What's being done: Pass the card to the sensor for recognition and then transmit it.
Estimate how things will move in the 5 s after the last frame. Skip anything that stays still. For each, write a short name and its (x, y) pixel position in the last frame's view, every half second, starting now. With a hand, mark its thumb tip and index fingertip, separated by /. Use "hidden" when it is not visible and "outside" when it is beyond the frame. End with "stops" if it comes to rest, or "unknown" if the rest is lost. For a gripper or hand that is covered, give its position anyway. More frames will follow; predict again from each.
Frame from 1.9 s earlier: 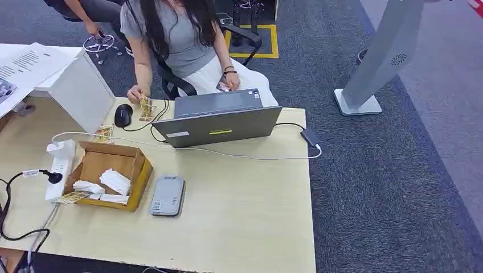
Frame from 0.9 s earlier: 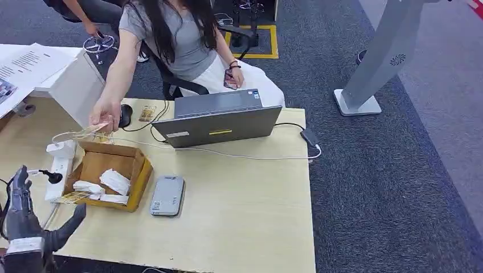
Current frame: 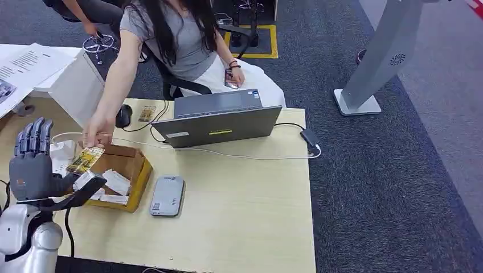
yellow printed card: (85, 160) (71, 158) (70, 144) (63, 151) (110, 159) (157, 167) (157, 174) (161, 179) (138, 142) (98, 102) (79, 91)
black smartphone: (232, 78) (232, 78) (231, 79) (229, 79) (218, 81) (208, 83) (212, 82) (211, 83) (212, 83) (213, 82) (218, 84)
left robot hand: (76, 174)/(50, 121) (64, 172)/(55, 114) (68, 148)/(68, 138) (71, 154)/(73, 147) (115, 161)/(118, 155) (158, 169)/(162, 162) (160, 175)/(164, 168) (163, 180)/(166, 173) (141, 144)/(144, 138) (100, 104)/(102, 97) (79, 93)/(79, 86)
human hand on the left: (91, 146)/(85, 146) (75, 143)/(70, 143) (77, 133)/(72, 135) (106, 111)/(103, 115) (155, 95)/(154, 103) (204, 79)/(206, 90) (205, 78)/(209, 88) (204, 78)/(208, 89) (205, 78)/(209, 89) (204, 76)/(209, 87) (128, 77)/(132, 91)
human hand on the right: (232, 77)/(235, 86) (232, 77)/(235, 86) (233, 77)/(235, 86) (234, 78)/(235, 86) (225, 78)/(225, 86) (215, 78)/(216, 85) (220, 78)/(219, 84) (219, 77)/(219, 84) (219, 77)/(219, 84) (220, 77)/(221, 84) (224, 81)/(226, 87)
robot-side background human hand on the left: (98, 32)/(97, 38) (98, 32)/(97, 38) (99, 32)/(98, 38) (99, 32)/(98, 38) (98, 32)/(96, 38) (97, 32)/(94, 38) (88, 15)/(84, 21) outside outside outside outside

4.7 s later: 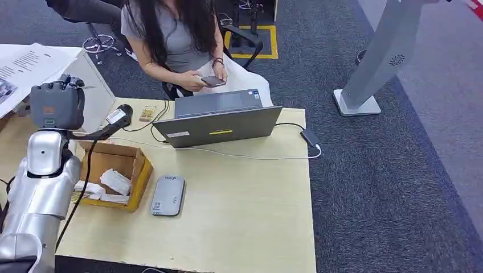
yellow printed card: (80, 87) (78, 93) (105, 88) (134, 89) (151, 102) (150, 111) stops
black smartphone: (213, 81) (222, 87) (229, 84) (230, 80) (227, 78) (227, 79) (225, 83) (224, 86) stops
left robot hand: (81, 90)/(82, 83) (78, 95)/(78, 88) (92, 115)/(88, 87) (109, 144)/(102, 107) (118, 188)/(111, 154) (106, 216)/(99, 176) (92, 214)/(84, 174) (79, 212)/(69, 171) (71, 211)/(60, 170) (72, 213)/(62, 172) (73, 214)/(63, 174)
human hand on the left: (203, 75)/(209, 85) (78, 79)/(80, 94) (107, 82)/(102, 93) (134, 88)/(126, 94) (148, 95)/(138, 102) (158, 97)/(145, 106) (178, 92)/(171, 101) (199, 87)/(198, 95) (211, 84)/(214, 92) stops
human hand on the right: (220, 77)/(221, 84) (226, 83)/(229, 90) (231, 78)/(235, 85) (232, 74)/(237, 81) (230, 72)/(234, 78) (231, 74)/(234, 80) (230, 79)/(234, 84) (230, 84)/(233, 89) stops

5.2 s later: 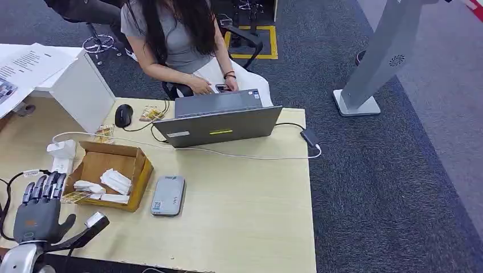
yellow printed card: (72, 197) (74, 197) (75, 205) (75, 206) (80, 185) (75, 128) (75, 103) (77, 87) (96, 87) (141, 109) (151, 114)
yellow cardboard box: (108, 176) (109, 176) (98, 187) stops
left robot hand: (73, 215)/(63, 174) (73, 209)/(65, 191) (71, 209)/(70, 197) (71, 208)/(72, 197) (75, 183)/(77, 170) (70, 124)/(71, 110) (66, 104)/(65, 82) (64, 95)/(60, 64) (52, 126)/(43, 100) (25, 216)/(7, 219) outside
human hand on the left: (211, 84)/(214, 92) (211, 84)/(214, 92) (211, 84)/(213, 92) (211, 84)/(213, 92) (191, 70)/(197, 77) (115, 75)/(107, 82) (95, 78)/(84, 85) (92, 79)/(80, 88) (102, 86)/(89, 94) (130, 100)/(117, 106) (135, 106)/(123, 111)

